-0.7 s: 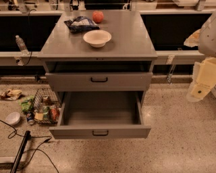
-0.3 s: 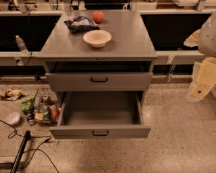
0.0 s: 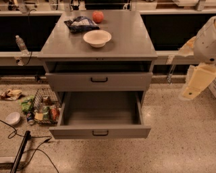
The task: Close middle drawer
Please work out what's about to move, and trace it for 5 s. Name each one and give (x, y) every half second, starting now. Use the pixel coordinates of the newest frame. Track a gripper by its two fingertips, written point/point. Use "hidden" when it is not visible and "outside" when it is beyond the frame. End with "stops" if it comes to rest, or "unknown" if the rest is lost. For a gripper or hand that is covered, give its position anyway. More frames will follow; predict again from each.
robot gripper: (179, 54)/(182, 98) (162, 92)/(162, 108) (150, 104)/(150, 110) (143, 104)/(143, 109) (140, 110)/(140, 115) (137, 118)/(137, 122) (134, 124)/(134, 127) (131, 129)/(131, 132) (128, 130)/(127, 134) (123, 131)/(123, 134) (120, 133)/(119, 136)

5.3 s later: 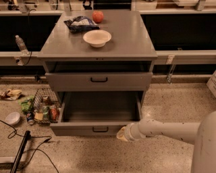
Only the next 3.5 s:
grey drawer with black handle: (100, 111) (100, 110) (101, 106) (101, 103) (101, 101) (101, 97) (101, 95) (101, 95)
robot gripper: (118, 134)/(117, 137) (118, 131)/(117, 134) (120, 124)/(119, 127) (123, 119)/(122, 123) (124, 117)/(123, 120) (122, 113)/(121, 116) (121, 111)/(120, 115) (120, 111)/(119, 115)

